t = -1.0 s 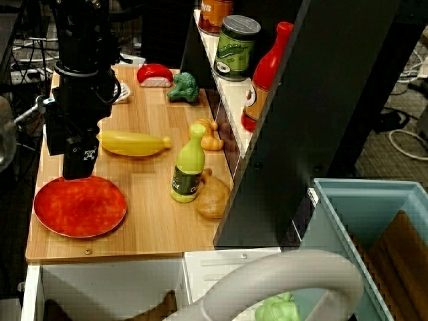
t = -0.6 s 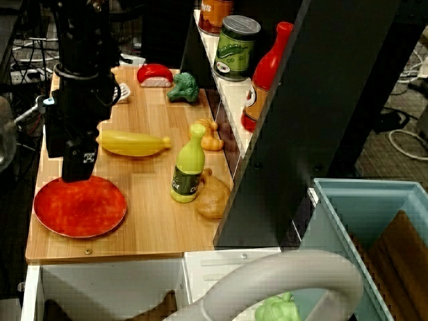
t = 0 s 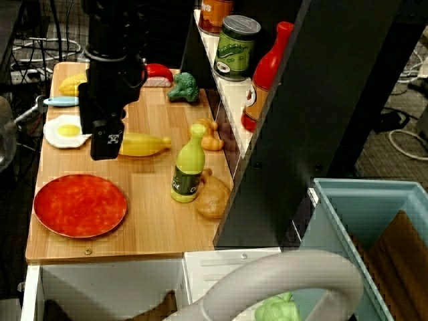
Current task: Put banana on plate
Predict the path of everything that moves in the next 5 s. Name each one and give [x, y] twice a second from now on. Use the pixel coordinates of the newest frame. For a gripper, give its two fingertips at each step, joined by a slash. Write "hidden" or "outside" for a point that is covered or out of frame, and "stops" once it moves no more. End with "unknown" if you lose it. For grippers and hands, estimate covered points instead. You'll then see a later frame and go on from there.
yellow banana: [132, 143] [132, 143] [132, 143] [132, 143] [132, 143] [130, 140] [123, 132] [116, 122] [99, 124] [71, 146] [51, 173]
black robot gripper: [104, 157]/[91, 132] [125, 131]/[118, 108] [131, 130]/[130, 108] [129, 138]/[128, 116] [130, 150]/[126, 128] [128, 155]/[124, 132] [123, 149]/[118, 125] [116, 139]/[112, 116] [98, 142]/[95, 118] [66, 165]/[65, 139] [43, 193]/[44, 165]

